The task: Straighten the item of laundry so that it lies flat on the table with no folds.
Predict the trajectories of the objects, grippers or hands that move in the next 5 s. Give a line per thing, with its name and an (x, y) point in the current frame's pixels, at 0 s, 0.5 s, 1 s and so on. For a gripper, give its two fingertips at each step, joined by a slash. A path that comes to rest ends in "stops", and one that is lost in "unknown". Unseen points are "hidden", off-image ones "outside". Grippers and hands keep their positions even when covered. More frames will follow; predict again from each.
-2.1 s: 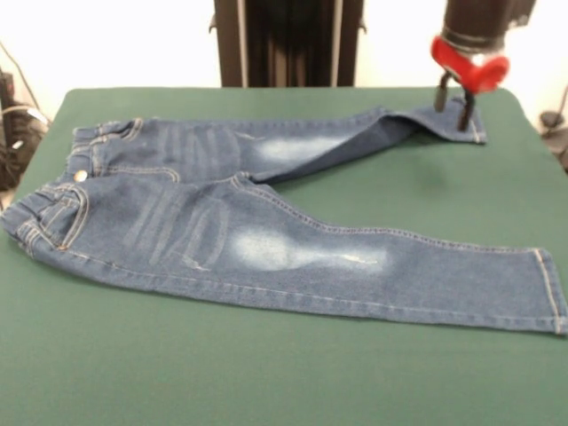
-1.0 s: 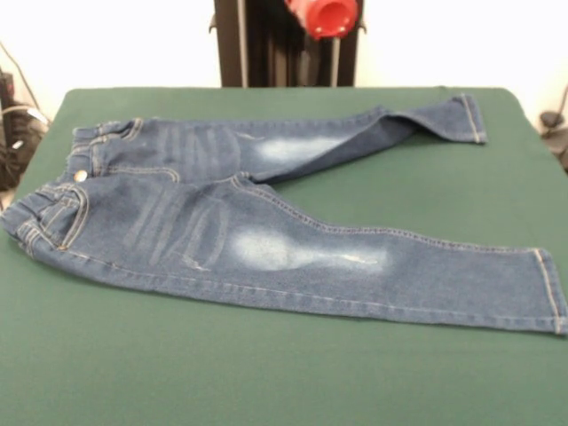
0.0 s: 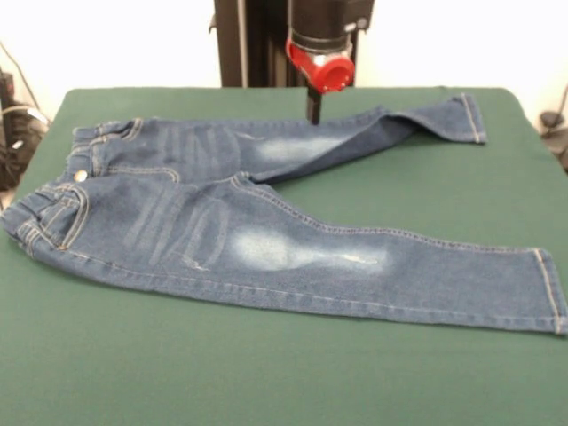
gripper: (310, 117)/(310, 117) (339, 118)/(339, 118) (364, 116)/(364, 116) (374, 129)/(374, 129) (374, 129)/(374, 129) (371, 131)/(371, 131) (369, 150)/(369, 150) (375, 175)/(375, 175) (394, 186)/(394, 186) (423, 154)/(423, 154) (423, 131)/(423, 131)

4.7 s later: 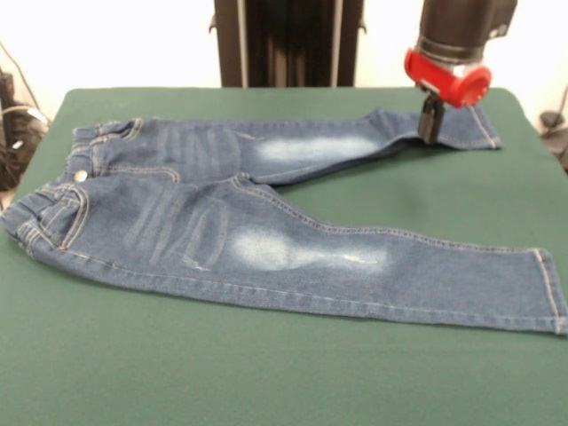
gripper: (429, 141)/(429, 141) (410, 132)/(410, 132) (380, 142)/(380, 142) (372, 119)/(372, 119) (374, 120)/(374, 120) (374, 122)/(374, 122) (375, 121)/(375, 121) (379, 120)/(379, 120) (381, 121)/(381, 121) (373, 114)/(373, 114) (357, 122)/(357, 122)

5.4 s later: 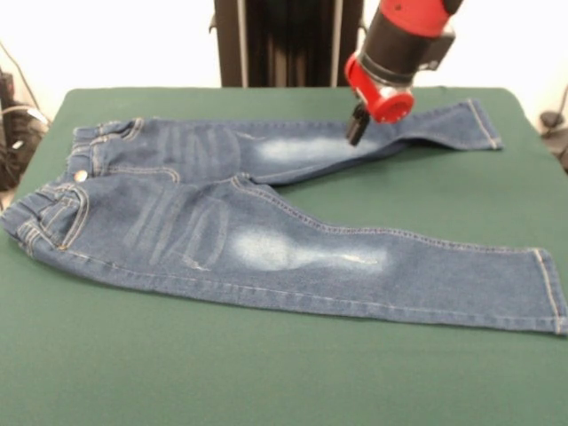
gripper: (351, 138)/(351, 138) (366, 167)/(366, 167) (385, 170)/(385, 170) (433, 173)/(433, 173) (457, 173)/(457, 173) (449, 172)/(449, 172) (383, 181)/(383, 181) (217, 161)/(217, 161) (27, 127)/(27, 127) (29, 110)/(29, 110) (101, 114)/(101, 114)

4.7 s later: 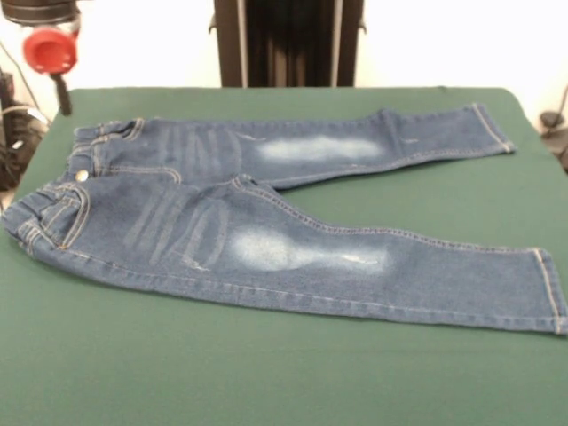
gripper: (59, 110)/(59, 110) (110, 123)/(110, 123) (96, 137)/(96, 137) (111, 152)/(111, 152) (128, 160)/(128, 160) (136, 155)/(136, 155) (141, 159)/(141, 159) (142, 160)/(142, 160) (133, 138)/(133, 138) (110, 124)/(110, 124) (98, 126)/(98, 126)

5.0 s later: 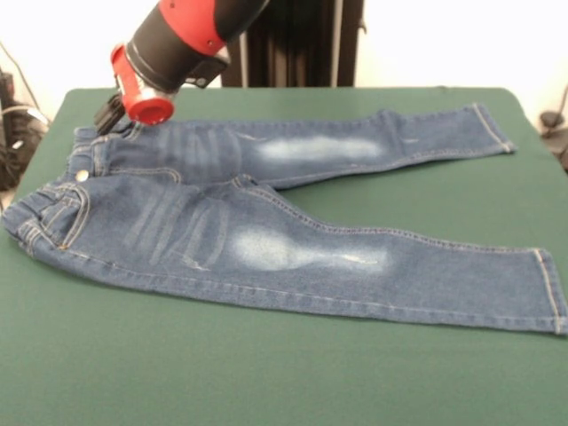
gripper: (98, 126)/(98, 126) (99, 141)/(99, 141) (108, 154)/(108, 154) (121, 160)/(121, 160) (130, 166)/(130, 166) (134, 171)/(134, 171) (126, 167)/(126, 167) (121, 169)/(121, 169) (116, 172)/(116, 172) (103, 170)/(103, 170) (97, 170)/(97, 170)

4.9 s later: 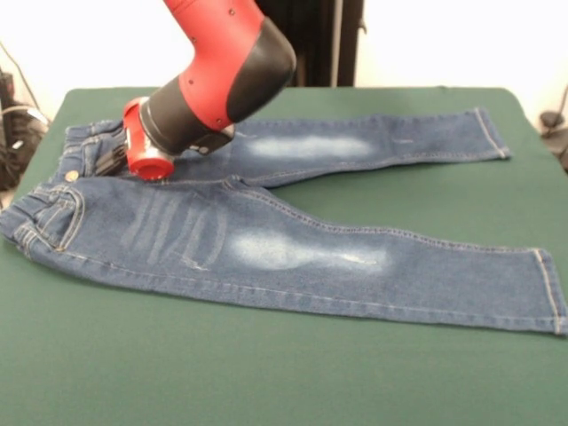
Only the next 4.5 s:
gripper: (96, 169)/(96, 169) (97, 169)/(97, 169) (91, 163)/(91, 163) (88, 157)/(88, 157) (95, 162)/(95, 162) (104, 171)/(104, 171) (117, 173)/(117, 173) (115, 169)/(115, 169) (114, 169)/(114, 169) (169, 154)/(169, 154)

